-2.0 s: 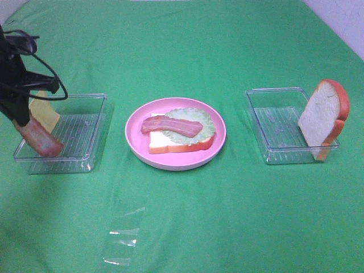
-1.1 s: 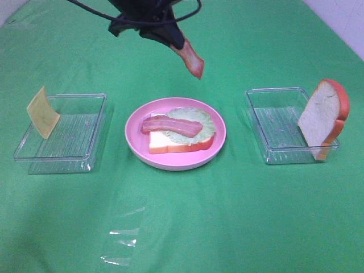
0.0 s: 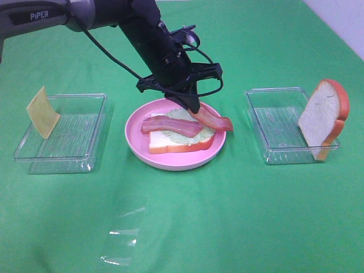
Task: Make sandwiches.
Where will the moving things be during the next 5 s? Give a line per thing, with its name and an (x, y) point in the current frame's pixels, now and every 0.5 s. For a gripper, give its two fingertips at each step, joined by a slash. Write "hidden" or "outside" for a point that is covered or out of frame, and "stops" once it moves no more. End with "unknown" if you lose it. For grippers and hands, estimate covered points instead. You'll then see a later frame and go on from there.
bacon strip: (209, 117) (185, 125) (179, 127) stops
yellow cheese slice: (43, 113) (43, 113) (43, 113) (43, 113) (43, 113) (43, 113) (43, 113) (44, 113) (45, 113) (60, 81) (103, 53)
left gripper: (195, 113)/(198, 110) (157, 117)/(174, 119) (112, 103)/(151, 109) (39, 74)/(93, 78) (1, 77)/(58, 80) (5, 103)/(56, 106) (13, 112)/(53, 114) (21, 113)/(45, 114) (29, 114)/(38, 113) (47, 83)/(51, 82) (90, 56)/(94, 53)

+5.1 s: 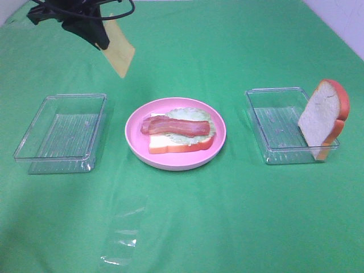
yellow cheese slice: (117, 47) (169, 73) (202, 100) (202, 114) (187, 122) (182, 124) stops
left gripper: (103, 49)/(107, 47) (163, 77)/(167, 74) (196, 104)/(200, 102) (192, 118)/(195, 115) (172, 125)/(175, 123) (140, 95)/(185, 109) (34, 42)/(87, 48) (0, 61)/(26, 63) outside outside outside

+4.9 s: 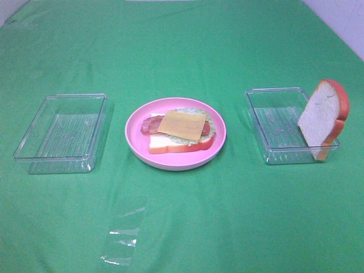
white bread slice: (324, 119) (324, 119) (324, 119) (324, 119) (324, 119) (324, 119) (324, 119) (324, 119) (324, 119) (320, 119) (297, 82)
right gripper: outside outside outside outside outside (318, 89)/(363, 89) (315, 98)/(359, 97) (312, 112)/(349, 110) (315, 113)/(344, 110) (319, 114)/(336, 110) (300, 76)/(314, 78)

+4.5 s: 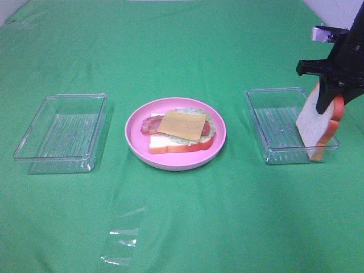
white bread slice: (320, 119) (295, 79) (264, 47) (196, 60) (170, 90) (169, 111) (173, 117) (177, 121) stops
right gripper: (320, 114)/(336, 110) (298, 74)/(312, 76) (271, 41)/(283, 49) (204, 55)/(213, 64) (176, 84)/(185, 93) (174, 106)/(183, 113) (178, 109)/(192, 117) (197, 100)/(231, 110) (258, 90)/(302, 94) (335, 98)/(363, 99) (361, 122)/(363, 124)

